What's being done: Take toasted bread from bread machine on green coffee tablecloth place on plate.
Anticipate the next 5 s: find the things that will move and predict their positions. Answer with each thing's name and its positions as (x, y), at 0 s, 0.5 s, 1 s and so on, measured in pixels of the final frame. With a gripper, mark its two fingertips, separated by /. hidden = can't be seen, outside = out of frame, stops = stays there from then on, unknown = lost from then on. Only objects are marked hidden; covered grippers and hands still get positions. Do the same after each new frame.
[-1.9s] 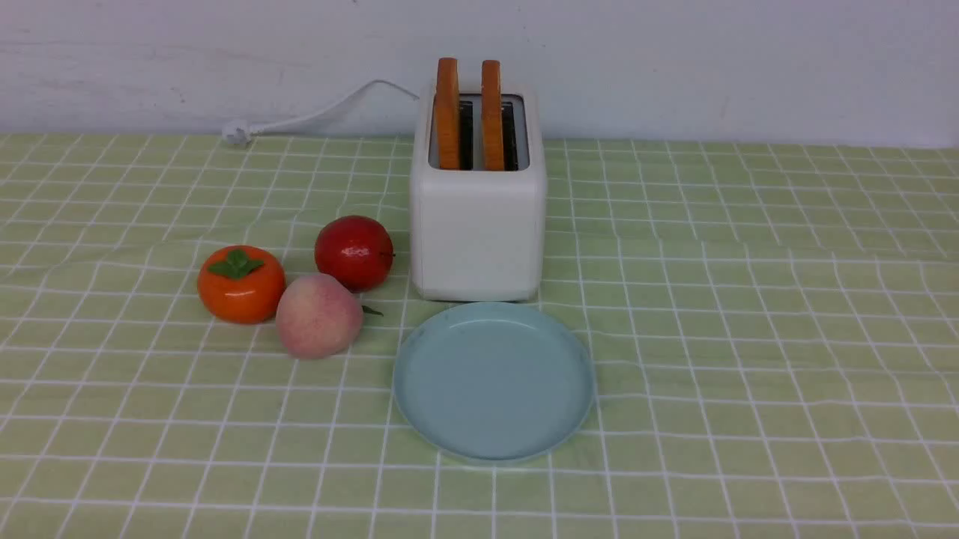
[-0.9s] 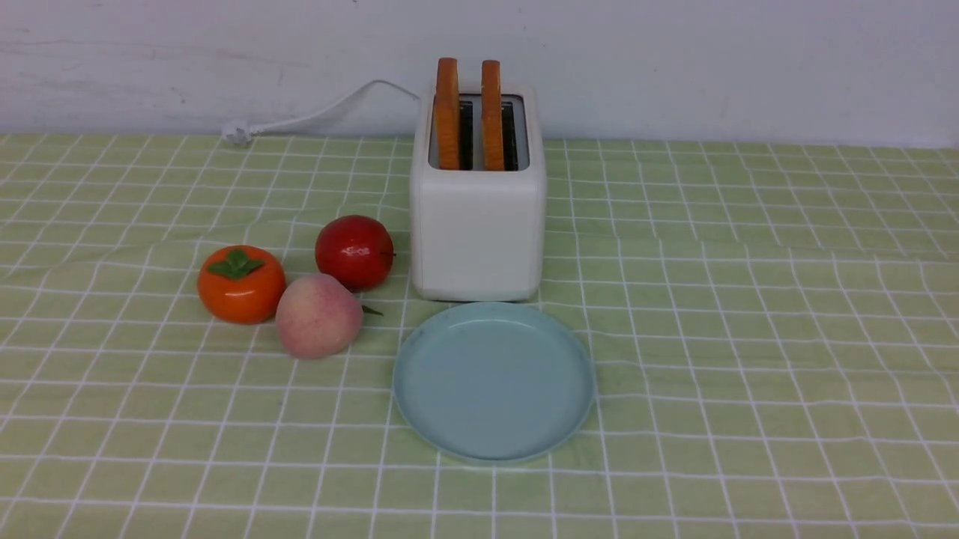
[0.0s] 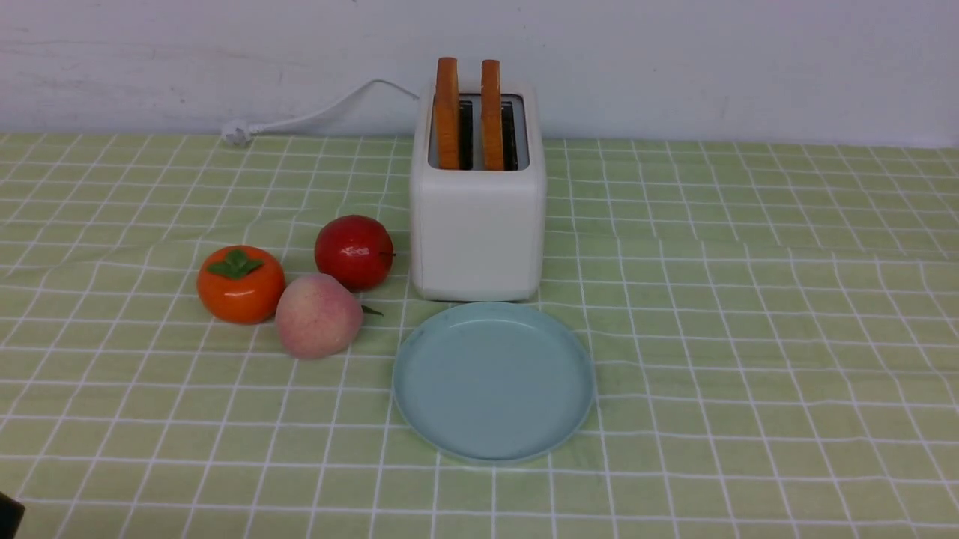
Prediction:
toast slice: (448, 123) (448, 123) (448, 123) (448, 123) (448, 123) (449, 123) (448, 122) (445, 120) (448, 74) (524, 99) (530, 346)
robot's left gripper: outside/(1, 509) outside (50, 336)/(50, 336) (319, 204)/(320, 204) (405, 130)/(455, 131) (428, 110)/(477, 110) (449, 109)/(481, 109) (442, 116)/(466, 115) (445, 83)/(458, 82) (505, 51)/(523, 51) (522, 292)/(535, 292)

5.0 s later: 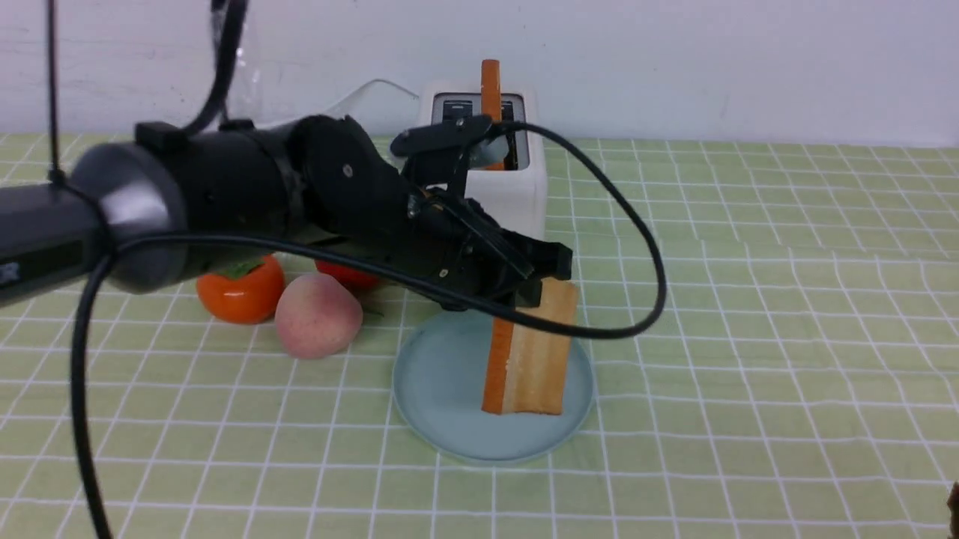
toast slice: (530, 346) (514, 356) (496, 367) (474, 389) stops
toast slice: (491, 124) (491, 124) (491, 124) (491, 124) (491, 124) (491, 124) (491, 124) (492, 122) (497, 78) (507, 149) (459, 318)
robot's left gripper: (522, 292)/(535, 292) (492, 309)/(514, 306) (431, 326)/(496, 324) (398, 327)/(411, 327) (231, 290)/(231, 290) (18, 498)/(18, 498) (80, 493)/(80, 493) (77, 478)/(77, 478) stops
robot's right gripper: outside (949, 534)/(952, 531) outside outside/(943, 536) (843, 435)/(846, 433) (616, 184)/(620, 183) (472, 105)/(520, 92) (470, 125)/(508, 114) (493, 73)/(505, 70) (515, 65)/(527, 61) (458, 284)/(467, 285)

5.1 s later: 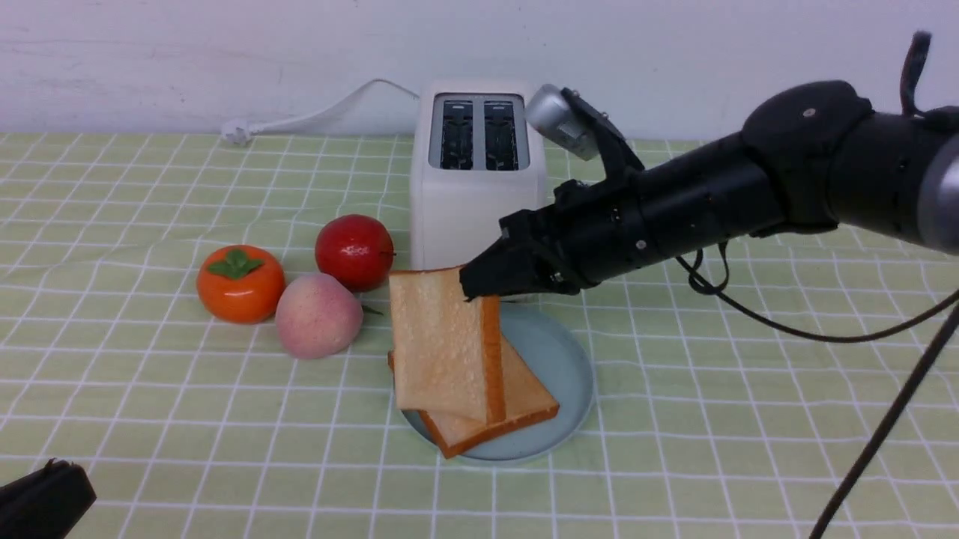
toast slice: (447, 344) (457, 356) (472, 382) stops
robot's left gripper: (77, 480)/(79, 481) (77, 481)/(80, 482) (77, 482)/(80, 483) (78, 482)/(80, 483) (78, 487)/(83, 489) (77, 487)/(84, 490) (77, 486)/(86, 490) (76, 486)/(87, 491) (75, 485)/(87, 491) outside outside
robot's right gripper: (466, 280)/(475, 282) (491, 301)/(510, 306) (608, 256)/(636, 260) (861, 344)/(863, 343) outside outside outside stops

